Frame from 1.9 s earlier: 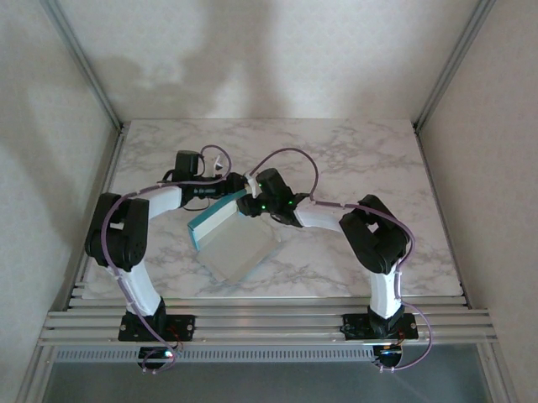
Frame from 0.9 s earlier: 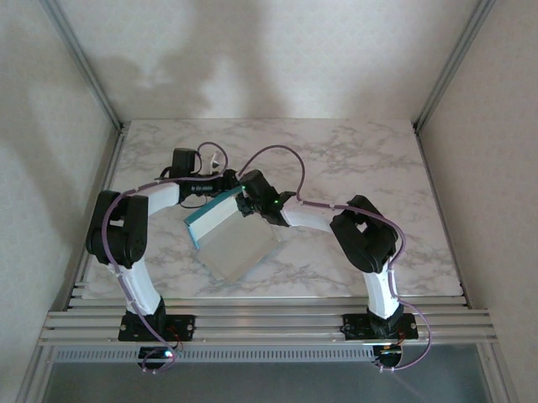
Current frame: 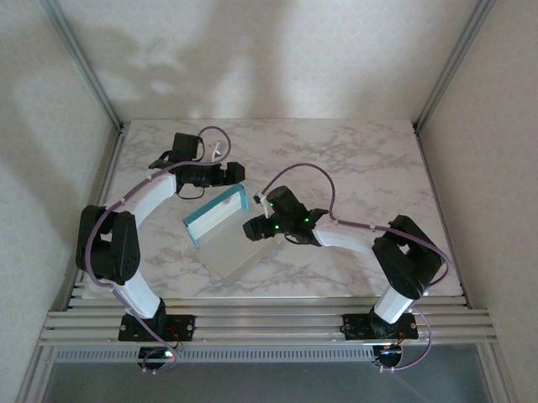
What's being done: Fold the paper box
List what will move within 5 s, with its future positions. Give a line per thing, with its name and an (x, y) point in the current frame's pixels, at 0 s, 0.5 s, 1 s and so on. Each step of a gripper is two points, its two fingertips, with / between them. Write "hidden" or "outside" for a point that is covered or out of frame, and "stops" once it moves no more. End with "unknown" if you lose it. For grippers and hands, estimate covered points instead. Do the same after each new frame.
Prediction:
teal paper box: (231, 235) (236, 237) (242, 239) (250, 240) (257, 239) (256, 237) (255, 233) (256, 226) (272, 237) (273, 240) (274, 241)
robot's left gripper: (225, 179)/(245, 176) (230, 189)/(252, 192) (237, 193)/(248, 196) (243, 192)/(250, 193) (238, 198)/(245, 196) (235, 198)/(242, 195) (232, 199)/(238, 196) (231, 181)/(242, 178) (246, 178)/(254, 186) (264, 182)/(268, 192) (269, 190)/(272, 198)
robot's right gripper: (247, 228)/(264, 220) (259, 226)/(278, 225) (265, 222)/(283, 221) (273, 217)/(293, 219) (296, 210)/(315, 214) (295, 217)/(306, 220) (288, 224)/(293, 225) (288, 208)/(288, 208) stops

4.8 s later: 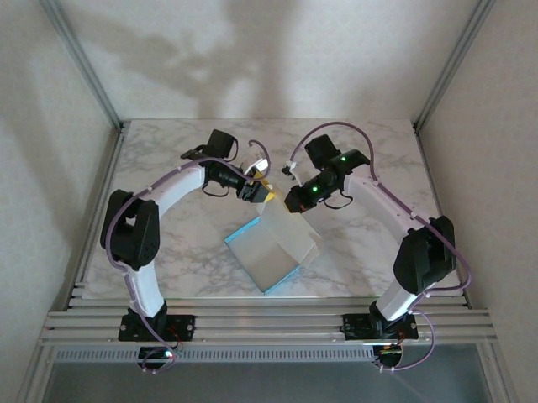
teal paper box: (273, 242) (275, 240) (276, 239) (282, 236) (282, 230) (282, 229) (282, 227) (284, 215) (286, 203) stops
robot's left gripper: (269, 187)/(273, 196) (269, 193)/(272, 198) (270, 197)/(271, 199) (267, 197)/(267, 197) (260, 194)/(261, 194) (260, 193)/(261, 193) (259, 192)/(260, 192) (258, 184)/(259, 184) (256, 175)/(258, 175) (256, 175)/(259, 175) (253, 182)/(258, 182)
robot's right gripper: (287, 209)/(287, 209) (289, 209)/(289, 209) (290, 208)/(290, 208) (288, 202)/(294, 200) (307, 199)/(322, 197) (315, 215)/(328, 215) (323, 214)/(324, 214) (323, 200)/(323, 200) (321, 181)/(321, 181) (320, 186)/(320, 186) (318, 189)/(318, 189)

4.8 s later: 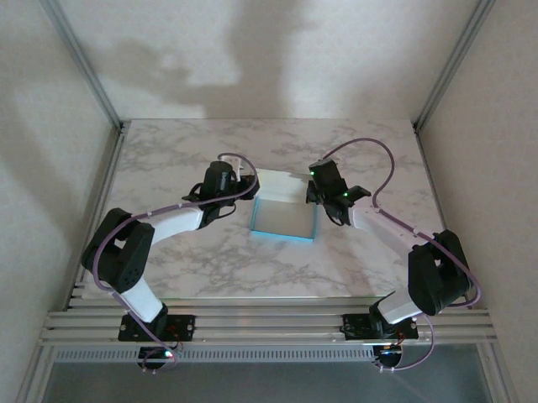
teal paper box: (284, 205) (281, 203) (279, 201) (278, 201) (279, 203) (281, 204) (284, 205) (288, 209) (290, 219) (292, 228) (293, 231)
robot's left gripper: (255, 180)/(258, 180) (247, 179)/(253, 180) (251, 179)/(256, 180) (250, 180)/(255, 182) (252, 181)/(254, 181) (252, 182)/(254, 183) (257, 183)/(258, 184) (258, 189)/(259, 190) (259, 201)/(260, 202) (260, 212)/(261, 212) (262, 216)/(263, 216)
robot's right gripper: (319, 188)/(319, 188) (315, 189)/(315, 189) (313, 188)/(313, 188) (312, 189)/(313, 189) (311, 191)/(314, 190) (314, 192)/(318, 192) (319, 191)/(319, 191) (321, 195)/(321, 195) (323, 204)/(323, 204) (325, 214)/(326, 214) (325, 221)/(327, 221)

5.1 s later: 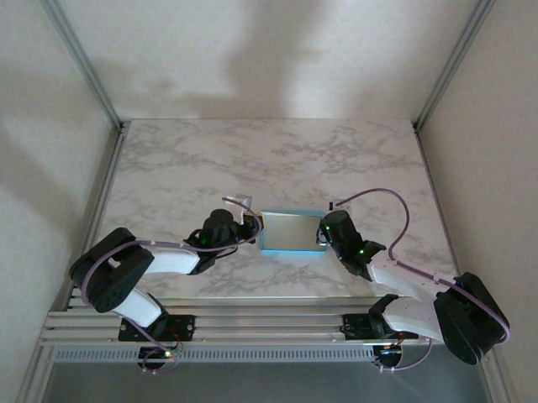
teal paper box: (293, 231) (293, 229) (293, 227) (292, 226) (292, 229) (290, 228) (289, 226) (287, 226) stops
robot's left gripper: (262, 216)/(263, 217) (260, 215)/(266, 217) (265, 210)/(271, 212) (268, 211)/(270, 212) (258, 220)/(268, 224) (253, 222)/(266, 226) (243, 192)/(259, 189) (252, 207)/(267, 199) (257, 210)/(270, 203) (254, 212)/(266, 207) (251, 213)/(264, 208)
robot's right gripper: (325, 222)/(327, 223) (326, 225)/(327, 225) (326, 224)/(327, 224) (326, 224)/(327, 224) (325, 222)/(326, 223) (323, 219)/(323, 219) (321, 218)/(322, 218) (319, 218)/(320, 218) (318, 217)/(319, 217) (315, 220)/(318, 220) (307, 228)/(321, 227)

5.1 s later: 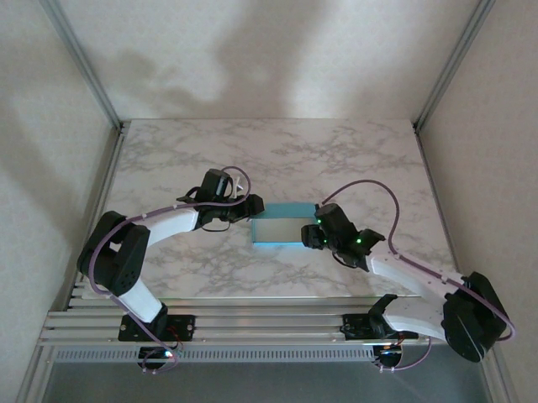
robot's left gripper: (251, 213)/(264, 208) (244, 210)/(261, 205) (245, 212)/(260, 207) (254, 215)/(266, 211) (257, 224)/(267, 220) (257, 229)/(270, 226) (252, 236)/(267, 233) (257, 234)/(270, 231) (252, 236)/(265, 235) (258, 227)/(270, 225) (266, 228)/(277, 227)
robot's right gripper: (306, 232)/(322, 231) (306, 226)/(322, 226) (308, 207)/(321, 211) (308, 208)/(319, 212) (313, 219)/(320, 221) (312, 222)/(321, 225) (310, 224)/(320, 228) (309, 225)/(317, 228) (310, 229)/(316, 230) (317, 227)/(328, 229) (309, 227)/(316, 228)

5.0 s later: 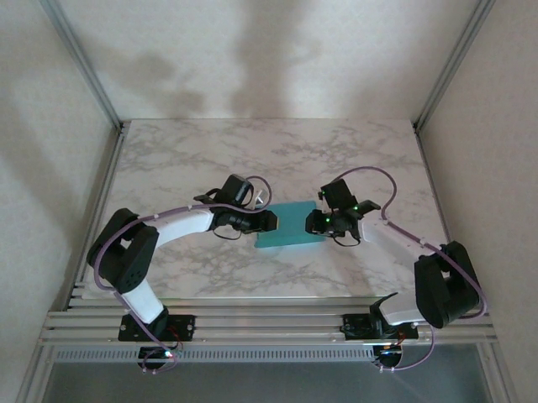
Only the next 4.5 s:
robot's left gripper: (266, 228)/(277, 227) (264, 231)/(275, 230) (258, 219)/(272, 216) (254, 200)/(274, 197) (251, 215)/(272, 209) (253, 218)/(274, 210) (255, 205)/(276, 196) (251, 215)/(271, 209) (255, 215)/(275, 210) (256, 217)/(276, 213)
robot's right gripper: (309, 227)/(316, 229) (308, 232)/(316, 234) (303, 223)/(315, 225) (294, 205)/(320, 208) (303, 217)/(326, 226) (299, 217)/(320, 226) stops

